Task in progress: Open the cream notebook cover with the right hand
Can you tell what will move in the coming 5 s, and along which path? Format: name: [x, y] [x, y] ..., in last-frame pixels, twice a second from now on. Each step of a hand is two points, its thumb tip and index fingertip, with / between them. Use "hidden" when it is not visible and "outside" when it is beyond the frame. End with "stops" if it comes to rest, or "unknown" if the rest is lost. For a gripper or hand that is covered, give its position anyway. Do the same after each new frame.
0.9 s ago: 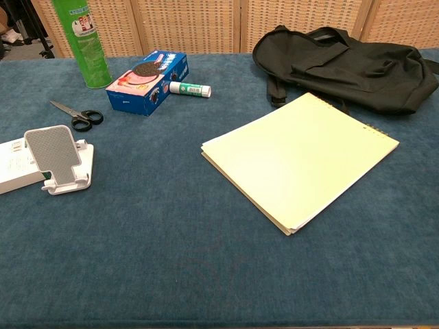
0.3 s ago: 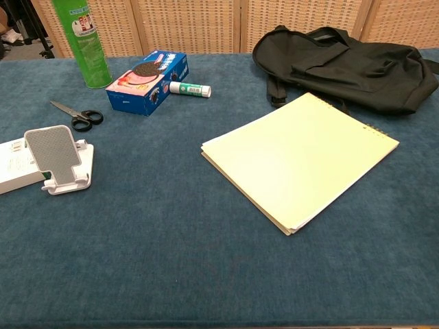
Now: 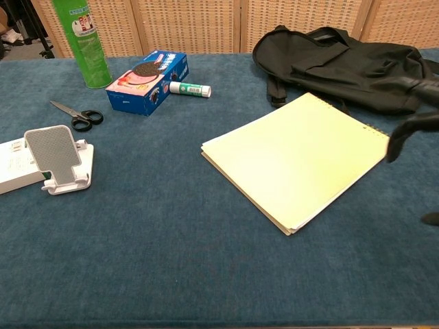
cream spiral notebook: [298, 158] [298, 158] [298, 158] [298, 158] [298, 157] [296, 155] [294, 152] [294, 150] [297, 133] [317, 106] [333, 125]
five-fingered robot hand: [423, 219]/[390, 160] [335, 226]/[315, 196] [309, 233]/[292, 208] [301, 233]/[285, 211] [293, 227]/[281, 211] [285, 217]/[278, 210] [281, 201]/[276, 195] [287, 149]/[283, 139] [334, 74]/[335, 63] [421, 17]/[420, 8] outside

